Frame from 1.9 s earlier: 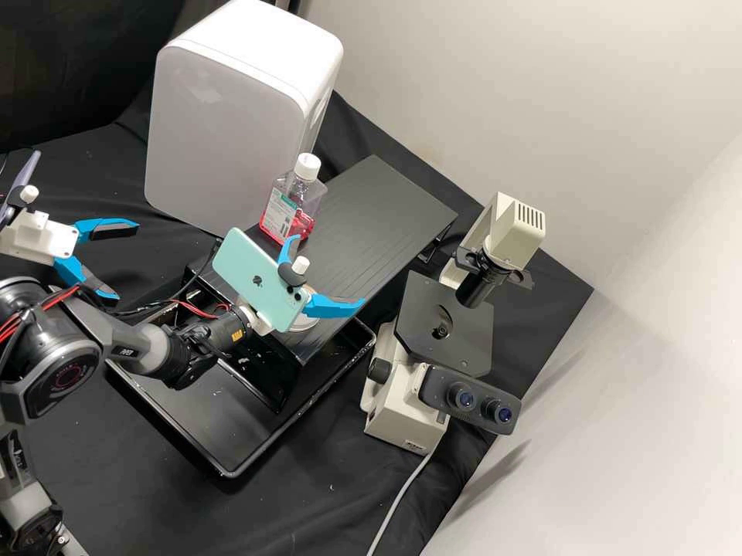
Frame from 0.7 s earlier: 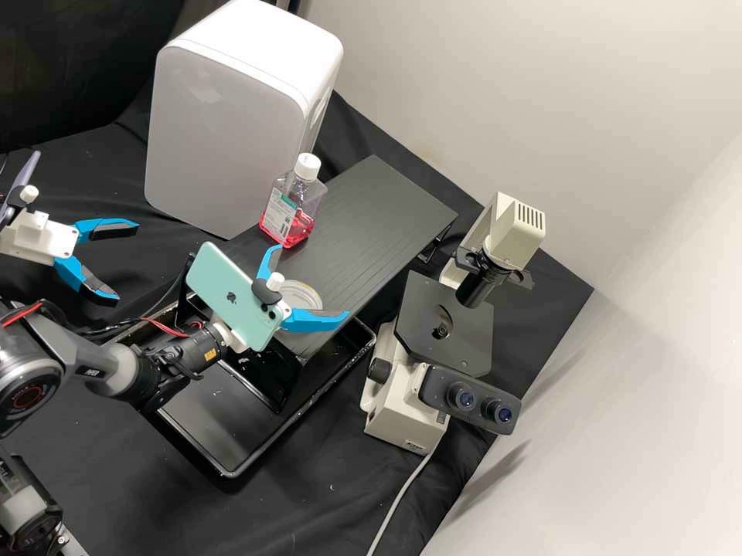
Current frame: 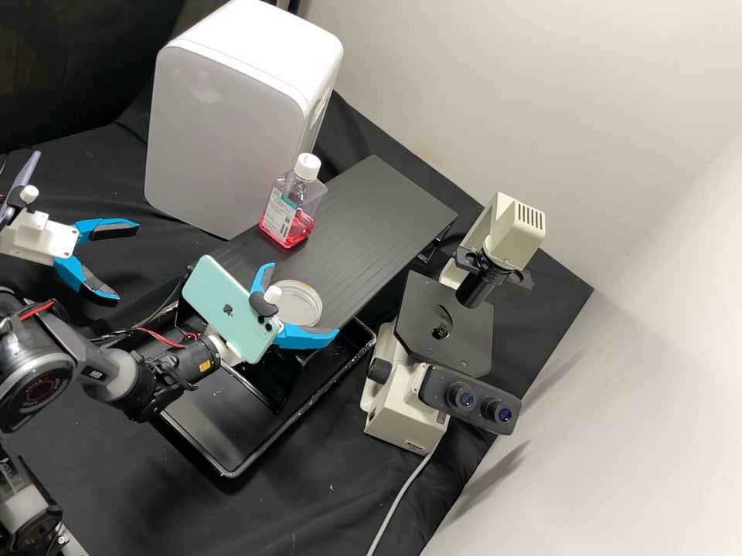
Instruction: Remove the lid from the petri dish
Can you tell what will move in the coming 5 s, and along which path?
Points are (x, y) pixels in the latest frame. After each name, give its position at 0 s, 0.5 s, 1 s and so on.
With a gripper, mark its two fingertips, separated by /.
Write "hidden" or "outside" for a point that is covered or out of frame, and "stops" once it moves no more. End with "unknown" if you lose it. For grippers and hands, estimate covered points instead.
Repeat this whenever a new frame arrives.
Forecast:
robot's right gripper: (332, 333)/(272, 269) (328, 312)/(283, 266) (328, 311)/(283, 265) (328, 310)/(283, 265) (334, 321)/(272, 258) (334, 321)/(272, 258) (329, 319)/(266, 259) (333, 321)/(270, 260) (338, 327)/(276, 263) (331, 337)/(270, 272) (330, 339)/(269, 274)

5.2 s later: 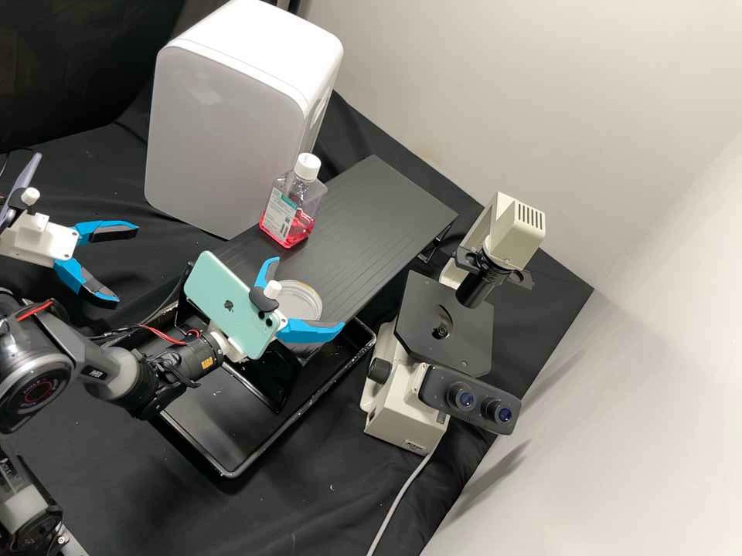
clear petri dish lid: (293, 305) (293, 305) (293, 305) (293, 305) (293, 305) (293, 305) (295, 305) (296, 306) (298, 296) (293, 280) (283, 264)
robot's right gripper: (338, 327)/(276, 263) (336, 325)/(274, 262) (332, 339)/(271, 273) (323, 325)/(279, 279) (323, 325)/(278, 278) (323, 325)/(278, 278) (328, 305)/(280, 257) (313, 284)/(261, 237) (284, 263)/(227, 223) (282, 271)/(227, 232) (279, 276)/(225, 239)

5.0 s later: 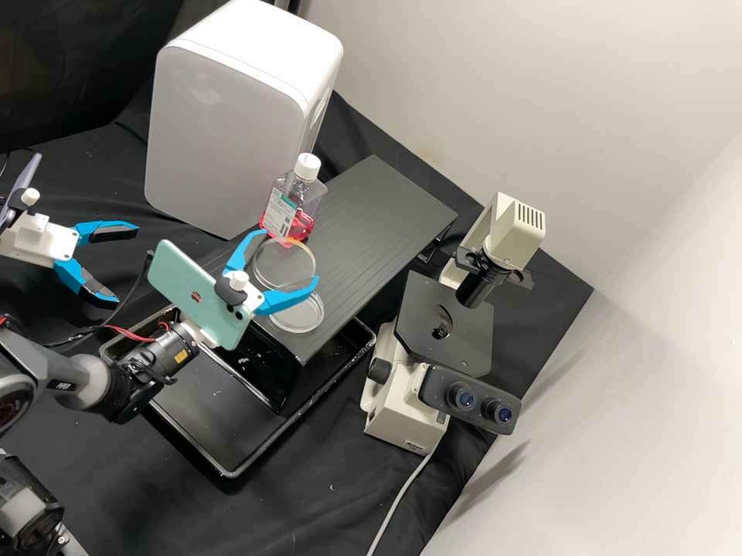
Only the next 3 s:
clear petri dish lid: (284, 264) (257, 250) (255, 252) (253, 258) (252, 263) (250, 268) (249, 272)
robot's right gripper: (312, 283)/(260, 236) (284, 263)/(227, 223) (282, 271)/(228, 233) (279, 276)/(225, 239) (287, 288)/(214, 237) (288, 288)/(214, 237) (296, 285)/(222, 229)

